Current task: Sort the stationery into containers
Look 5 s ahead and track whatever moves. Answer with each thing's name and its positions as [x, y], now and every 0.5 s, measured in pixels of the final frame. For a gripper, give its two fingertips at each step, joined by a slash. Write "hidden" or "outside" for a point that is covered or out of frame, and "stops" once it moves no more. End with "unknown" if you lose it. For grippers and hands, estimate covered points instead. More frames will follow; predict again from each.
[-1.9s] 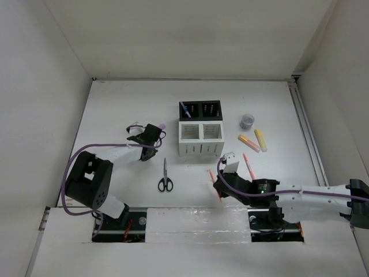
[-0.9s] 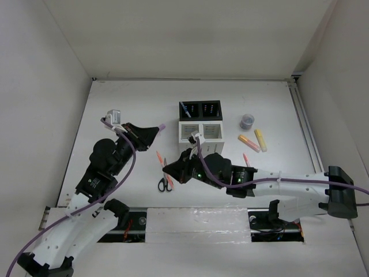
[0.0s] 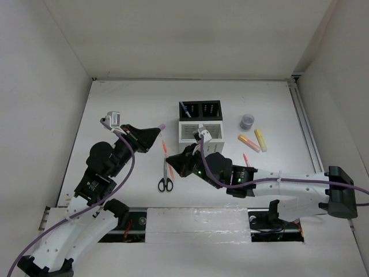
orange pen: [168, 159] [167, 158] [167, 156] [168, 156] [167, 154] [165, 151] [163, 148] [161, 147] [159, 143] [161, 133] [176, 104]
clear cap of orange pen: [161, 131] [161, 131] [161, 132] [162, 133] [162, 133] [160, 131] [158, 129] [156, 128] [155, 125] [157, 116] [169, 90]
robot's left gripper: [158, 128]/[159, 128] [160, 128]/[161, 128] [160, 129]/[161, 129] [161, 130]/[162, 130] [161, 130]/[162, 131] [160, 128]/[161, 129] [157, 125]/[158, 126] [156, 124]/[156, 124] [156, 128]/[158, 128] [138, 126]/[154, 127] [124, 136]/[143, 134]
robot's right gripper: [167, 157]/[168, 157] [166, 155]/[166, 155] [166, 155]/[167, 155] [167, 154]/[167, 154] [167, 151]/[167, 150] [164, 147]/[164, 147] [162, 143]/[162, 143] [161, 142]/[161, 142] [158, 139]/[158, 139] [159, 136]/[159, 136] [177, 96]/[178, 95]

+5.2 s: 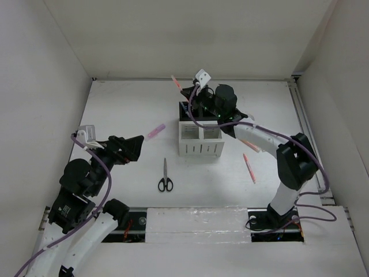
orange pen: [182, 91] [183, 99] [188, 106] [188, 110] stops
clear cap of orange pen: [174, 78] [174, 87] [180, 97] [183, 103] stops
robot's left gripper: [123, 137]/[143, 135] [126, 138]/[145, 138] [126, 138]/[146, 138] [127, 137]/[147, 138] [132, 140]/[153, 132] [143, 144]/[157, 127] [155, 137]/[160, 123] [158, 143]/[163, 131] [156, 142]/[159, 131] stops
robot's right gripper: [181, 91]/[181, 91] [182, 97]/[182, 97] [187, 106]/[188, 105] [186, 112]/[190, 108] [181, 110]/[192, 97] [201, 118]/[216, 105] [205, 123]/[220, 111] [205, 128]/[219, 116] [207, 131]/[221, 119] stops

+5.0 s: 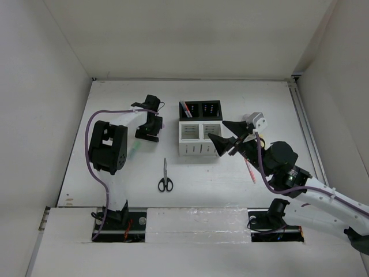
robot's left gripper: [157, 140]/[160, 129] [155, 145]/[158, 134] [153, 145]/[155, 134] [152, 145]/[154, 135] [152, 144]/[154, 136] [156, 143]/[158, 135] [159, 143]/[161, 135] [156, 143]/[158, 135] [154, 143]/[156, 135] [154, 143]/[155, 137] [154, 143]/[154, 141]
robot's right gripper: [208, 133]/[222, 121] [211, 133]/[224, 121] [214, 135]/[227, 123] [213, 135]/[227, 123] [213, 135]/[227, 123] [213, 135]/[227, 123] [214, 136]/[228, 124] stops

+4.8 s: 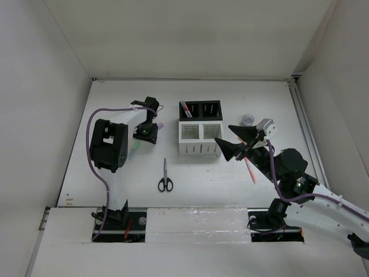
pink-red pen: [249, 168] [249, 168] [249, 168] [249, 168] [249, 168] [249, 168] [249, 168] [244, 168] [233, 159] [200, 159] [177, 159]
clear cap of pink-red pen: hidden hidden hidden hidden hidden hidden hidden hidden [149, 111] [154, 111] [162, 116]
robot's left gripper: [154, 143]/[155, 140] [154, 141]/[154, 140] [144, 121]/[145, 120] [127, 119]/[128, 119] [135, 128]/[137, 127] [135, 126]/[137, 125] [137, 126]/[138, 125] [135, 125]/[136, 125] [141, 119]/[143, 119] [153, 105]/[154, 106] [164, 117]/[165, 117]
robot's right gripper: [215, 138]/[228, 126] [216, 137]/[230, 125] [218, 134]/[233, 127] [241, 141]/[258, 144] [246, 151]/[261, 155] [243, 163]/[256, 166] [241, 169]/[253, 172] [247, 171]/[248, 171] [236, 154]/[237, 154] [195, 162]/[195, 162] [175, 162]/[175, 162]

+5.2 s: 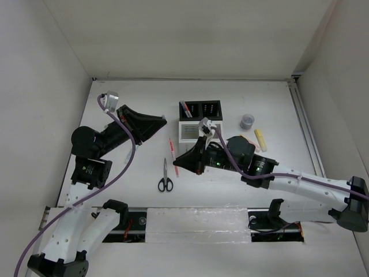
pink-red pen: [174, 158] [171, 150] [171, 145] [170, 145] [168, 144] [166, 142] [167, 140] [168, 139] [169, 137] [164, 136] [163, 136]
robot's right gripper: [173, 161]/[173, 161] [171, 154]/[171, 154] [171, 149]/[171, 149] [170, 149]/[170, 149] [169, 149]/[169, 149] [166, 147]/[166, 147] [168, 141]/[168, 141] [169, 142]/[169, 142] [170, 139]/[170, 139] [164, 137]/[164, 137] [162, 137]/[162, 137]

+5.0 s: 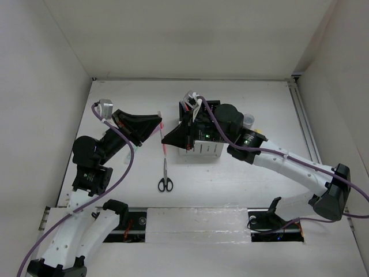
pink-red pen: [163, 136] [161, 135] [160, 134] [158, 122] [170, 114] [182, 106] [190, 100] [189, 102] [188, 107] [186, 111] [185, 111]
clear cap of pink-red pen: [160, 115] [157, 114] [156, 114] [158, 104] [168, 98] [179, 93] [184, 88] [183, 90] [183, 97] [180, 105] [180, 106]
robot's left gripper: [161, 117]/[161, 117] [159, 116]/[160, 117] [156, 115]/[157, 116] [156, 119]/[160, 122] [139, 120]/[156, 128] [128, 133]/[148, 130] stops
robot's right gripper: [162, 137]/[162, 137] [161, 136]/[161, 136] [160, 136]/[160, 136] [157, 127]/[157, 127] [165, 110]/[165, 110] [186, 104]/[186, 104] [189, 102]/[189, 102] [189, 105]/[189, 105] [188, 111]/[190, 108] [186, 114]/[192, 109] [199, 101]/[214, 86]

